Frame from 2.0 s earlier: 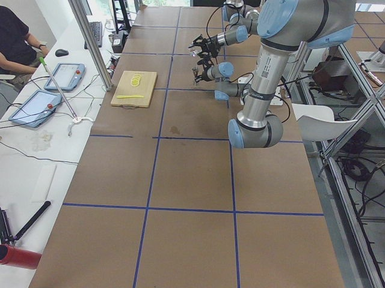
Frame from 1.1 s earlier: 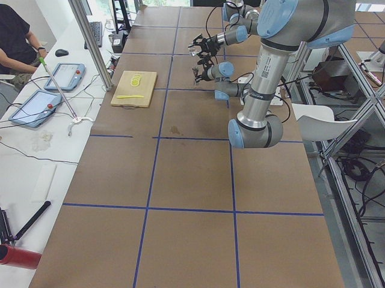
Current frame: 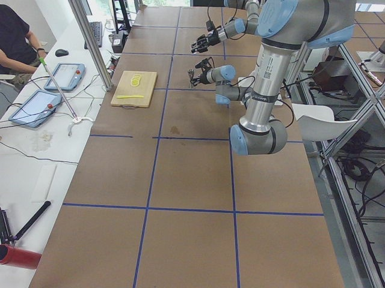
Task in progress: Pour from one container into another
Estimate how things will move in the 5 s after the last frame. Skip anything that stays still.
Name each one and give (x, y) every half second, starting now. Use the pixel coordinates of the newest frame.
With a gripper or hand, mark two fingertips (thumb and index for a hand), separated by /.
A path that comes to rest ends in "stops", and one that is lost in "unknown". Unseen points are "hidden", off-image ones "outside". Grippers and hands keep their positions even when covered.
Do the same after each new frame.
steel jigger: (191, 79) (187, 93) (185, 107) (187, 122) (190, 134) (191, 137) (192, 140) stops
robot's left gripper: (191, 82)/(193, 81) (186, 95)/(187, 94) (184, 110)/(186, 109) (186, 127)/(187, 125) (191, 138)/(192, 135) (193, 144)/(194, 141) (194, 146)/(195, 143) (195, 146)/(195, 143) (195, 145)/(195, 144) (194, 146)/(195, 144) (195, 151)/(199, 138)

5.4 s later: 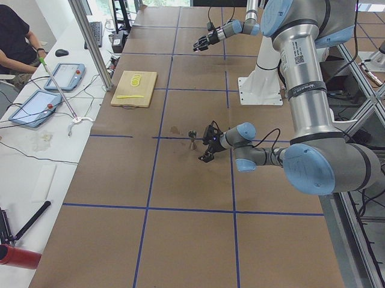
human hand on the right: (40, 56)/(42, 59) (40, 56)/(42, 59) (40, 56)/(42, 59) (40, 56)/(42, 59) (40, 56)/(42, 59) (40, 56)/(42, 59) (40, 56)/(42, 59) (34, 48)/(36, 50) (22, 31)/(22, 31) (10, 13)/(9, 12) (2, 3)/(1, 1)
robot's left gripper: (199, 158)/(203, 144) (200, 173)/(206, 160) (182, 186)/(190, 172) (167, 187)/(174, 170) (153, 181)/(160, 165) (151, 179)/(159, 163) stops

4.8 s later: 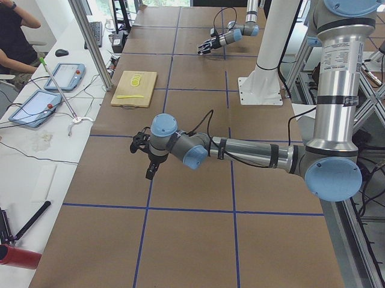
human hand on the right: (2, 2)/(1, 1) (2, 3)/(1, 1) (2, 3)/(1, 1) (2, 4)/(1, 1) (2, 4)/(1, 1) (2, 4)/(1, 1) (2, 4)/(1, 1) (2, 4)/(1, 1) (3, 4)/(1, 1) (3, 4)/(1, 1) (15, 16)/(15, 15)
robot's left gripper: (151, 177)/(159, 161) (151, 177)/(159, 161) (151, 177)/(159, 161) (152, 180)/(161, 164) (155, 183)/(164, 167) (161, 185)/(170, 168) (160, 191)/(169, 173) (168, 199)/(176, 180) (179, 205)/(186, 185) (174, 199)/(180, 179) (171, 196)/(178, 176)
robot's right gripper: (197, 54)/(198, 50) (200, 55)/(200, 49) (207, 50)/(207, 44) (211, 46)/(210, 39) (208, 39)/(206, 32) (204, 28)/(203, 23) (202, 18)/(201, 15) (201, 13)/(199, 10) (198, 7)/(196, 3) stops

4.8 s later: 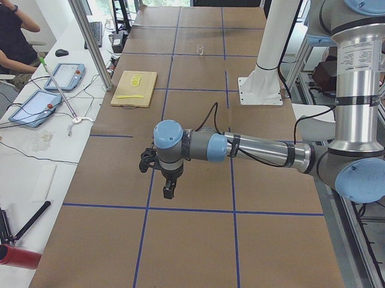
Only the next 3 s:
human hand on the right: (3, 4)/(1, 1) (36, 37)/(39, 39) (41, 46)/(44, 49) (41, 52)/(43, 54) (41, 56)/(43, 58) stops

